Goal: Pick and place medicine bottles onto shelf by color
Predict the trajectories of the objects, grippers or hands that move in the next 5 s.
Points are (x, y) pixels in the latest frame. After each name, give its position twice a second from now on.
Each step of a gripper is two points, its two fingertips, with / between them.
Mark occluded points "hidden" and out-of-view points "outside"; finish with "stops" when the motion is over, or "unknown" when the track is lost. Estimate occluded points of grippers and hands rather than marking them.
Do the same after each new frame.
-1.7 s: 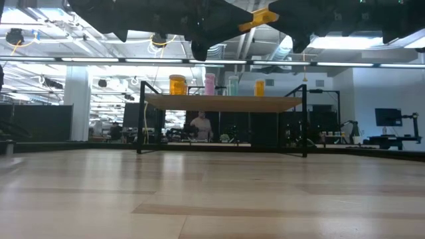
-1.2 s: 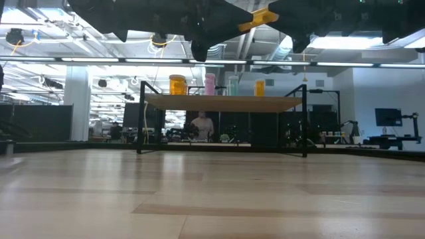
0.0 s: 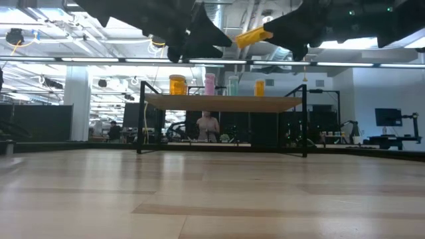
slim orange pill bottle: (254, 37) (264, 46) (273, 56) (274, 65) (268, 76) (266, 84) stops
robot's right gripper: (263, 26)/(261, 35) (266, 35)/(266, 42) (276, 46)/(278, 51) (274, 56)/(276, 60) (266, 71)/(268, 74) (266, 76)/(268, 78) (267, 77)/(269, 80) (265, 75)/(267, 78) (264, 74)/(266, 78) (267, 67)/(269, 72) (289, 32)/(289, 40)

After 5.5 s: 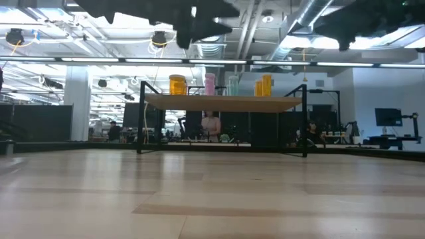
robot's left gripper: (230, 34)/(237, 20) outside outside (210, 5)/outside (173, 8)/outside (134, 11)/(130, 1) (116, 25)/(116, 25) (111, 47)/(111, 47) (94, 59)/(94, 59) (79, 39)/(79, 39) (65, 18)/(65, 18)
robot's right gripper: (321, 22)/(314, 34) (320, 20)/(313, 30) (313, 25)/(308, 33) (314, 30)/(309, 39) outside/(336, 1) outside (358, 20)/(352, 24) (350, 53)/(345, 57) stops

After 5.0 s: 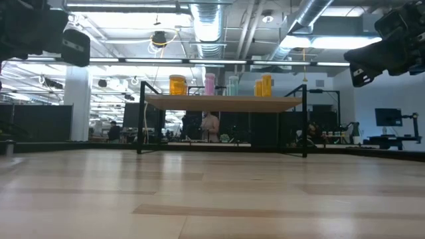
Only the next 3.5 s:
robot's left gripper: (65, 18)/(65, 18) (72, 24)/(72, 24) (90, 39)/(90, 39) stops

